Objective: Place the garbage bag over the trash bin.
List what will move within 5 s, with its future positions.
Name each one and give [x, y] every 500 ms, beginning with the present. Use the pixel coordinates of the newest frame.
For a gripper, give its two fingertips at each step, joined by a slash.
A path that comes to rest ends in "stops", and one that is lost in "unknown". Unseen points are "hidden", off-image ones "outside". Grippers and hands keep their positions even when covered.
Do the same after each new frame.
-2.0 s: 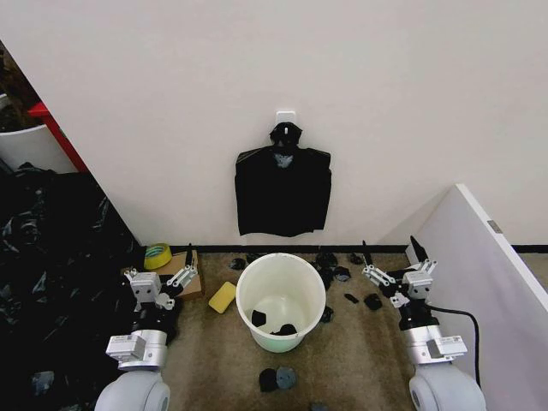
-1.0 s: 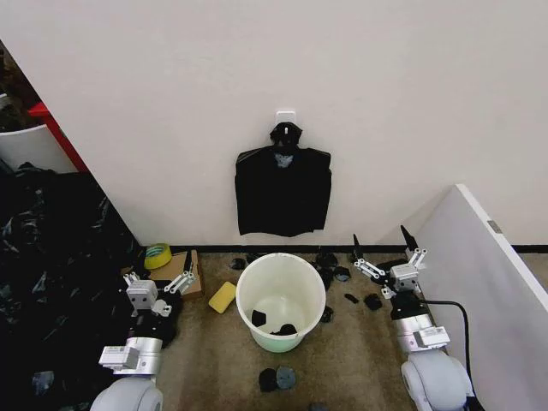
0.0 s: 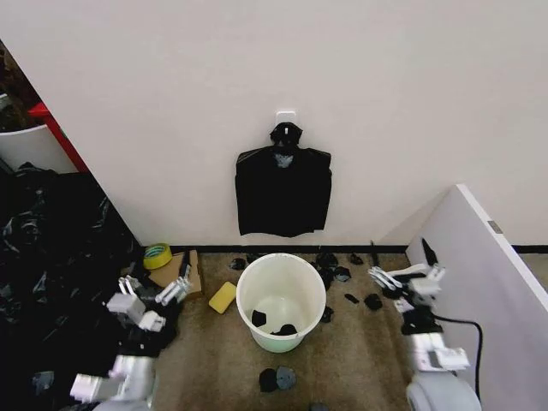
black garbage bag: [283, 189] [283, 189] [283, 189] [283, 189] [283, 189] [283, 190] [282, 191] [280, 194] [277, 201] [276, 205] [283, 197]
robot's left gripper: [151, 249]/[191, 248] [131, 248]/[173, 249] [107, 261]/[148, 253] [91, 258]/[135, 248] [101, 261]/[143, 251] [95, 264]/[138, 253] [95, 261]/[137, 250] [103, 259]/[144, 248] stops
robot's right gripper: [431, 258]/[390, 258] [383, 229]/[344, 229] [304, 198]/[288, 183] [298, 166]/[284, 151] [287, 162]/[279, 154] [282, 158]/[282, 158] [280, 198]/[280, 198] [261, 244]/[261, 244] [256, 273]/[256, 273] [263, 281]/[263, 281] [295, 244]/[287, 250]

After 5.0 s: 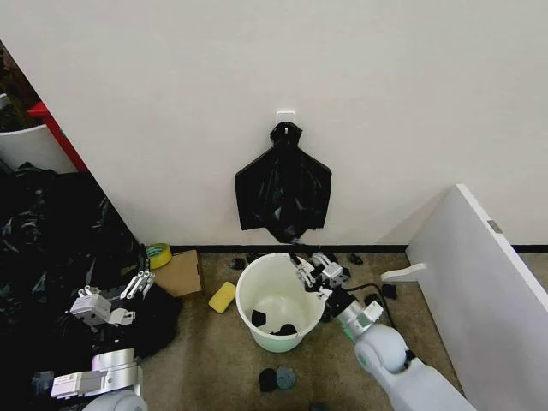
black garbage bag: [283, 197] [285, 199] [283, 198] [285, 198] [289, 198] [284, 197] [277, 198] [272, 195] [272, 195] [277, 193] [279, 193]
robot's left gripper: [99, 258]/[141, 248] [100, 258]/[142, 248] [95, 259]/[137, 248] [95, 260]/[137, 249] [100, 260]/[141, 249] [109, 245]/[151, 239] [176, 220]/[208, 245] [171, 195]/[201, 218] [234, 194]/[250, 222] [248, 187]/[258, 213] [253, 205]/[256, 215]
robot's right gripper: [295, 244]/[287, 250] [338, 232]/[309, 244] [325, 215]/[291, 233] [306, 209]/[287, 226] [315, 211]/[310, 216] [306, 208]/[306, 208] [290, 208]/[290, 209] [277, 209]/[277, 209] [278, 207]/[278, 207] [283, 202]/[283, 202] [286, 202]/[286, 202]

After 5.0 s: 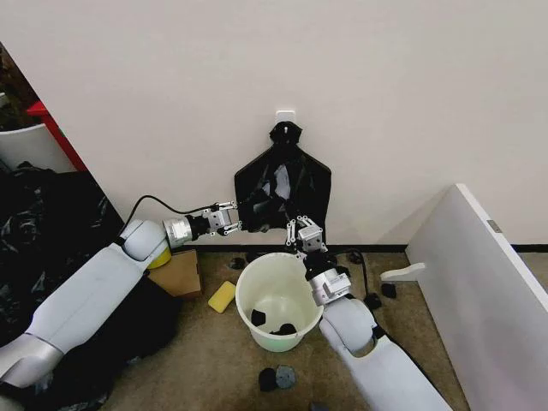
black garbage bag: [279, 193] [275, 201] [272, 212] [273, 229] [276, 240] [284, 244] [285, 240] [289, 237] [285, 239] [284, 253] [276, 281]
robot's left gripper: [253, 205]/[256, 215] [243, 191]/[243, 191] [227, 216]/[228, 216] [193, 230]/[193, 230] [208, 243]/[208, 243] [226, 261]/[226, 261] [219, 250]/[219, 250] [221, 251]/[221, 251] [212, 236]/[212, 236] [221, 259]/[221, 259] [220, 276]/[221, 276]
robot's right gripper: [286, 202]/[286, 202] [293, 205]/[292, 205] [301, 237]/[301, 237] [322, 241]/[322, 241] [331, 228]/[331, 228] [336, 232]/[336, 232] [339, 219]/[339, 219] [346, 207]/[346, 207] [344, 205]/[344, 205] [337, 221]/[337, 221] [318, 262]/[318, 262]

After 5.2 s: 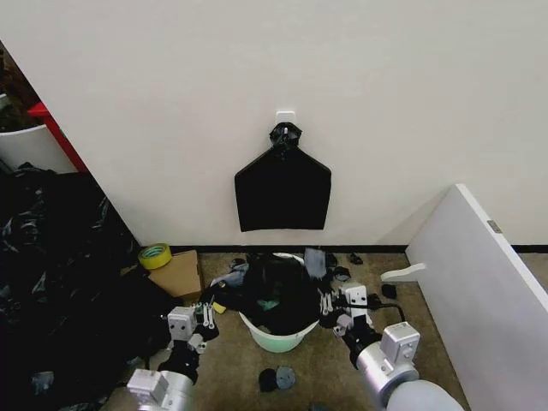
black garbage bag: [272, 292] [270, 307] [271, 306] [275, 295] [277, 296] [278, 308] [278, 319] [277, 324] stops
robot's left gripper: [213, 286]/[213, 286] [210, 316]/[211, 316] [215, 325]/[216, 325] [220, 278]/[220, 278] [228, 324]/[228, 324] [218, 343]/[218, 343] [223, 349]/[223, 349] [225, 350]/[225, 350] [226, 345]/[226, 345] [227, 347]/[227, 347] [226, 349]/[226, 349]
robot's right gripper: [316, 281]/[316, 281] [315, 321]/[315, 321] [314, 330]/[314, 330] [315, 281]/[315, 281] [318, 316]/[317, 316] [319, 329]/[319, 329] [324, 332]/[324, 332] [328, 335]/[328, 335] [335, 327]/[335, 328] [336, 317]/[336, 317] [343, 302]/[324, 309]

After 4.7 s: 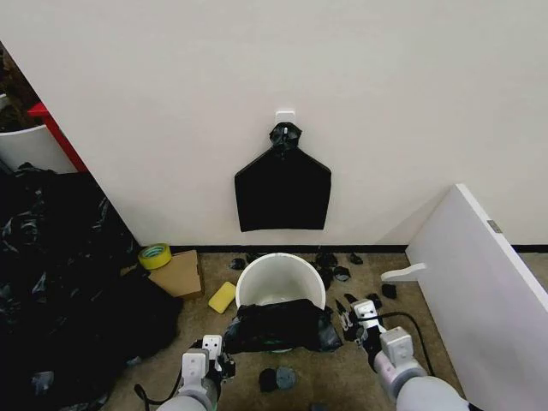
robot's left gripper: [228, 349]/[228, 349] [226, 348]/[226, 348] [226, 347]/[226, 347] [227, 346]/[227, 346] [227, 348]/[227, 348] [228, 349]/[228, 349] [227, 344]/[227, 344] [194, 348]/[214, 347] [180, 341]/[221, 338] [186, 341]/[226, 338] [183, 338]/[223, 334]
robot's right gripper: [344, 302]/[337, 304] [341, 321]/[314, 331] [339, 335]/[306, 349] [334, 336]/[319, 343] [340, 332]/[340, 332] [343, 319]/[343, 319] [344, 299]/[343, 300] [360, 300]/[344, 313] [362, 283]/[333, 310] [357, 303]/[334, 331] [337, 286]/[318, 320]

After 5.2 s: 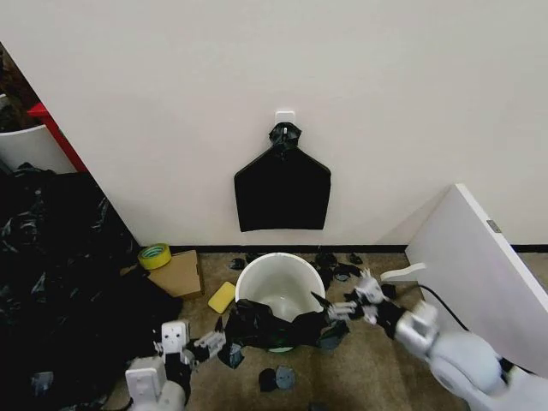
black garbage bag: [280, 329] [279, 330] [279, 330] [279, 326] [267, 329] [277, 302] stops
pale green trash bin: [281, 301] [281, 301] [281, 301] [282, 299] [290, 307] [306, 297] stops
robot's left gripper: [180, 325]/[220, 320] [156, 300]/[197, 293] [152, 285]/[192, 277] [150, 287]/[190, 279] [144, 290]/[185, 281] [143, 295]/[184, 286] [136, 302]/[178, 292] [139, 302]/[180, 293] [138, 307]/[179, 297] [142, 308]/[182, 298] [171, 311]/[208, 302]
robot's right gripper: [337, 267]/[315, 293] [302, 255]/[284, 275] [304, 252]/[292, 266] [301, 259]/[298, 262] [323, 285]/[322, 285] [345, 294]/[344, 293] [351, 290]/[344, 288] [305, 285]/[280, 301] [287, 306]/[272, 319] [279, 320]/[278, 320] [286, 295]/[286, 295]

